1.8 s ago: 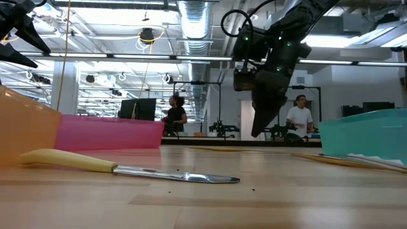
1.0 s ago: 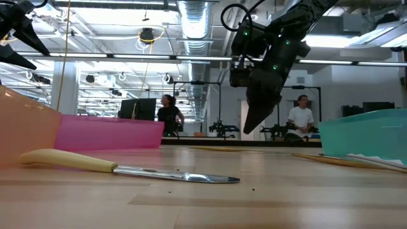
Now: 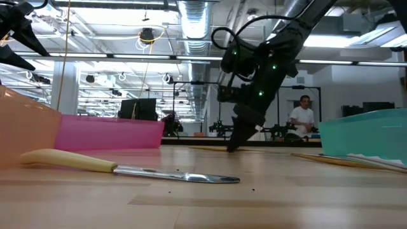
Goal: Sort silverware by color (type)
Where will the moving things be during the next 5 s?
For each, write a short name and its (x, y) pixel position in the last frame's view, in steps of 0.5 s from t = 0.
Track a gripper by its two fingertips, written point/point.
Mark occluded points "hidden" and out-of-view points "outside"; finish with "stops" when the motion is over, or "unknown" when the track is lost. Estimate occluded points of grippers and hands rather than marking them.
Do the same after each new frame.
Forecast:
gold knife: (234, 150) (234, 150) (234, 150) (234, 150) (235, 150) (236, 150) (236, 150) (237, 150) (237, 150) (236, 141) (235, 118)
robot's right gripper: (228, 153)/(229, 150) (224, 157)/(227, 155) (232, 167)/(233, 167) (224, 150)/(224, 150) (218, 141)/(218, 141) (200, 124)/(204, 125) (194, 150)/(202, 149) (199, 173)/(207, 171) (204, 173)/(206, 172) (201, 150)/(201, 151) (191, 110)/(192, 110)

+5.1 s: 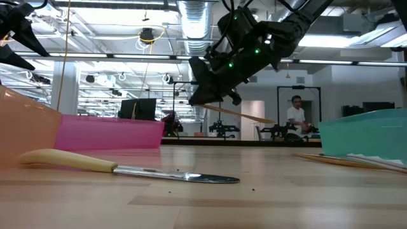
gold knife: (235, 113) (221, 101) (209, 88) (204, 81) (204, 80) (205, 80) (196, 77) (156, 62) (116, 47) (121, 70) (118, 88)
robot's right gripper: (188, 104)/(189, 105) (180, 89)/(181, 89) (168, 58)/(168, 58) (167, 51)/(167, 52) (164, 49)/(165, 50) (165, 51)/(166, 52) (167, 51)/(167, 51) outside outside (97, 28)/(97, 28) (89, 47)/(89, 47)

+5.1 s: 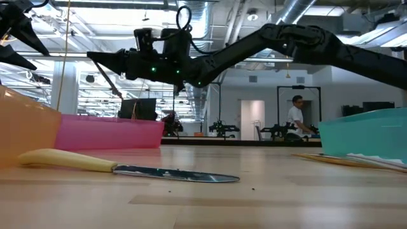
gold knife: (116, 91) (120, 97) (122, 103) (124, 115) hidden hidden hidden hidden hidden hidden hidden
robot's right gripper: (89, 52)/(89, 52) (89, 61)/(89, 61) (89, 72)/(89, 72) (90, 82)/(92, 82) (98, 46)/(101, 49) (164, 45)/(166, 52) (247, 95)/(247, 100) (313, 128)/(311, 126) (289, 60)/(291, 69) (261, 98)/(265, 108) (157, 65)/(164, 77)

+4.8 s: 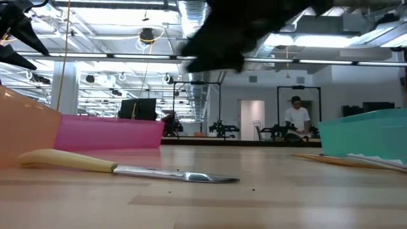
robot's right gripper: (185, 62)/(190, 77) (109, 74)/(124, 84) (83, 84)/(103, 97) (91, 88)/(105, 99) (93, 93)/(105, 103) (111, 107)/(122, 113) (125, 115)/(136, 120) (179, 132)/(185, 131) (134, 130)/(144, 128) (113, 122)/(123, 127) (62, 87)/(83, 96)

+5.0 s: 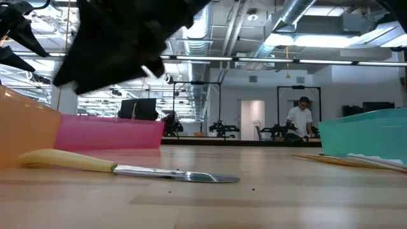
knife with cream handle: (126, 169) (126, 169) (132, 168) (140, 168) (146, 165) (150, 153) (200, 111) (253, 84) (307, 57) (355, 73) (387, 104)
robot's right gripper: (62, 87)/(83, 96) (69, 124)/(94, 128) (59, 111)/(84, 115) (57, 175)/(85, 170) (83, 183)/(94, 181) (103, 166)/(113, 167) (155, 122)/(162, 123) (191, 82)/(196, 83) (263, 68)/(267, 68) (318, 91)/(323, 93) (340, 110)/(346, 111)

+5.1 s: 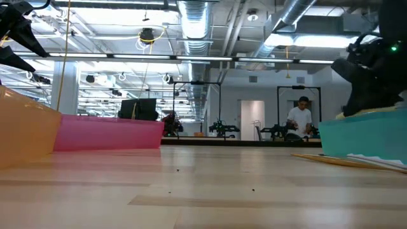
gold utensil: (348, 163) (348, 163) (348, 163) (348, 163) (348, 163) (348, 163) (348, 163) (348, 163) (349, 163) (344, 164) (331, 168)
silver utensil: (369, 161) (369, 161) (369, 161) (369, 161) (369, 161) (369, 161) (369, 161) (369, 161) (368, 161) (361, 161) (344, 161)
robot's right gripper: (343, 114)/(349, 115) (354, 138)/(360, 138) (354, 151)/(366, 154) (349, 150)/(369, 153) (350, 122)/(366, 121) (320, 64)/(334, 71) (324, 95)/(328, 97) (355, 134)/(355, 134) (372, 142)/(372, 141) (351, 153)/(351, 153) (267, 108)/(267, 107)

